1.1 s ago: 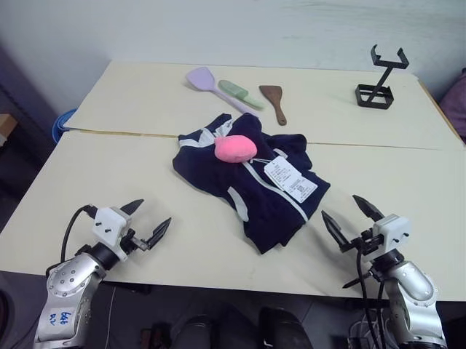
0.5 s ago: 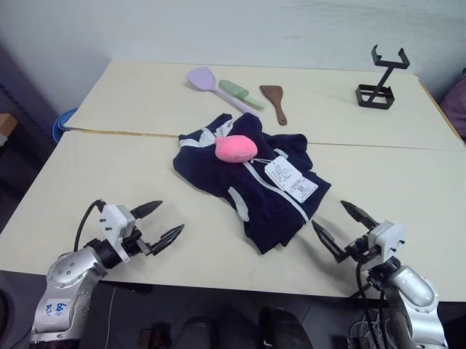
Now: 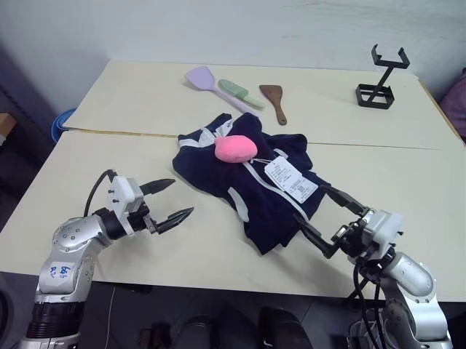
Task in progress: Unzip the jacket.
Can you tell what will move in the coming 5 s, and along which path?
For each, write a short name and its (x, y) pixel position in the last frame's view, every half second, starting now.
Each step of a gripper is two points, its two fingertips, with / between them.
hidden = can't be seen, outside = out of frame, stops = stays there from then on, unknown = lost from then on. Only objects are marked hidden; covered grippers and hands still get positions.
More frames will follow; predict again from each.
pink plush toy: (236, 148) (228, 145) (225, 139) (394, 150) (427, 203) (438, 229) (437, 228) (432, 227) (438, 229) stops
navy zip jacket: (251, 177) (245, 176) (245, 175) (263, 176) (248, 175) (258, 176) (261, 190) (260, 213) (266, 229) stops
white paper tags: (291, 179) (285, 178) (285, 177) (303, 180) (287, 177) (297, 179) (298, 187) (295, 200) (304, 214) stops
left gripper: (175, 180)/(194, 208) (172, 179)/(192, 202) (168, 183)/(189, 203) (214, 188)/(226, 223) (225, 188)/(235, 224) (212, 170)/(219, 184) (210, 203)/(212, 208) (201, 251)/(200, 259) (195, 261)/(191, 288) (214, 220)/(212, 255) (230, 206)/(231, 242)
right gripper: (319, 185)/(293, 214) (272, 157)/(255, 177) (230, 139)/(225, 145) (397, 159)/(392, 163) (457, 193)/(424, 208) (321, 206)/(305, 224) (283, 241)/(278, 249) (315, 258)/(312, 267) (344, 270)/(338, 294) (314, 228)/(305, 265) (292, 202)/(283, 231)

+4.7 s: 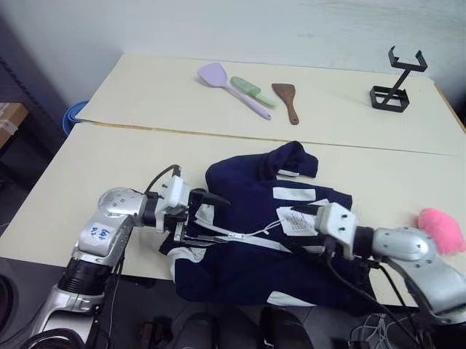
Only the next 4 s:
pink plush toy: (441, 230) (438, 229) (440, 230) (440, 230) (441, 230) (442, 231) (440, 229) (438, 228) (432, 225)
white paper tags: (307, 217) (303, 214) (295, 193) (289, 181) (318, 179) (360, 180) (395, 204) (385, 223) (374, 224)
left gripper: (231, 203)/(229, 242) (229, 208)/(232, 241) (234, 207)/(237, 239) (236, 207)/(239, 238) (237, 207)/(240, 238) (238, 207)/(241, 239) (238, 211)/(241, 243) (231, 215)/(236, 246) (222, 215)/(228, 246)
right gripper: (290, 208)/(280, 243) (293, 198)/(285, 223) (303, 188)/(293, 215) (292, 190)/(291, 193) (330, 190)/(330, 194) (380, 193)/(379, 197) outside (437, 213)/(425, 224) (421, 210)/(400, 224)

